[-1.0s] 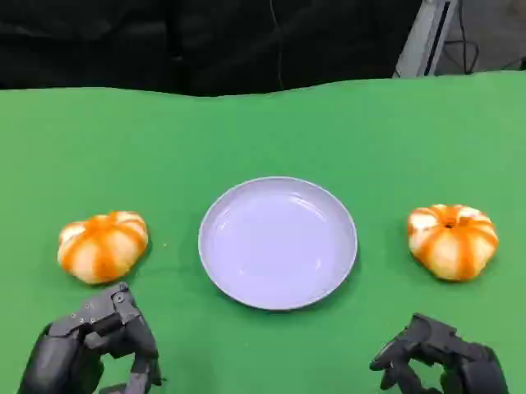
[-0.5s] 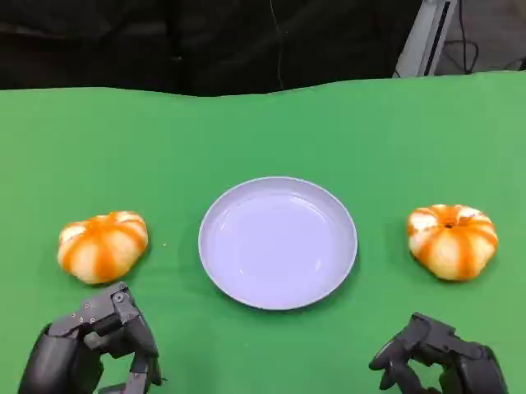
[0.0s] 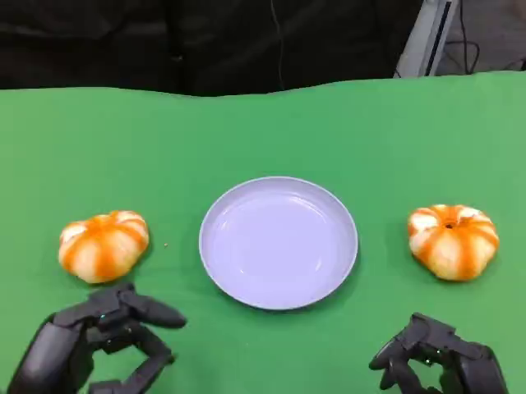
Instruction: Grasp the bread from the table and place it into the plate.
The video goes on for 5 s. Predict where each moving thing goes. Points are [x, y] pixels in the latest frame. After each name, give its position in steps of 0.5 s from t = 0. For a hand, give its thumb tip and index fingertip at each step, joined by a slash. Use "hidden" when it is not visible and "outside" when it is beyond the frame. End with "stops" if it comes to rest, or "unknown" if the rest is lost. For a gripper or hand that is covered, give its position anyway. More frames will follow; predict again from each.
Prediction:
orange-striped bread bun: [104, 247] [104, 247] [104, 247] [104, 247] [104, 247] [103, 244] [102, 236] [101, 227] [110, 210] [132, 192] [168, 179]
left robot hand: [171, 355]/[186, 322] [163, 329]/[176, 274] [155, 303]/[166, 226] [143, 281]/[149, 199] [130, 270]/[134, 205] [129, 265]/[136, 211] [131, 261]/[137, 216] [134, 258]/[139, 221] [142, 243]/[147, 209] [161, 227]/[166, 196] [195, 213]/[199, 187]

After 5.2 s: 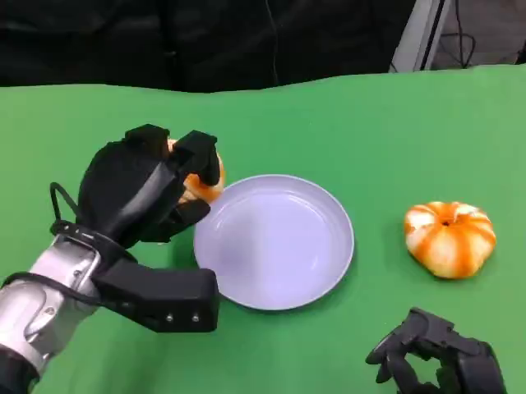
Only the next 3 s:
orange-striped bread bun: [182, 173] [244, 193] [264, 218] [259, 228] stops
left robot hand: [209, 207]/[212, 183] [266, 229]/[272, 204] [288, 251]/[296, 225] [272, 264]/[295, 198] [252, 273]/[276, 198] [234, 281]/[254, 207] [219, 288]/[237, 214]

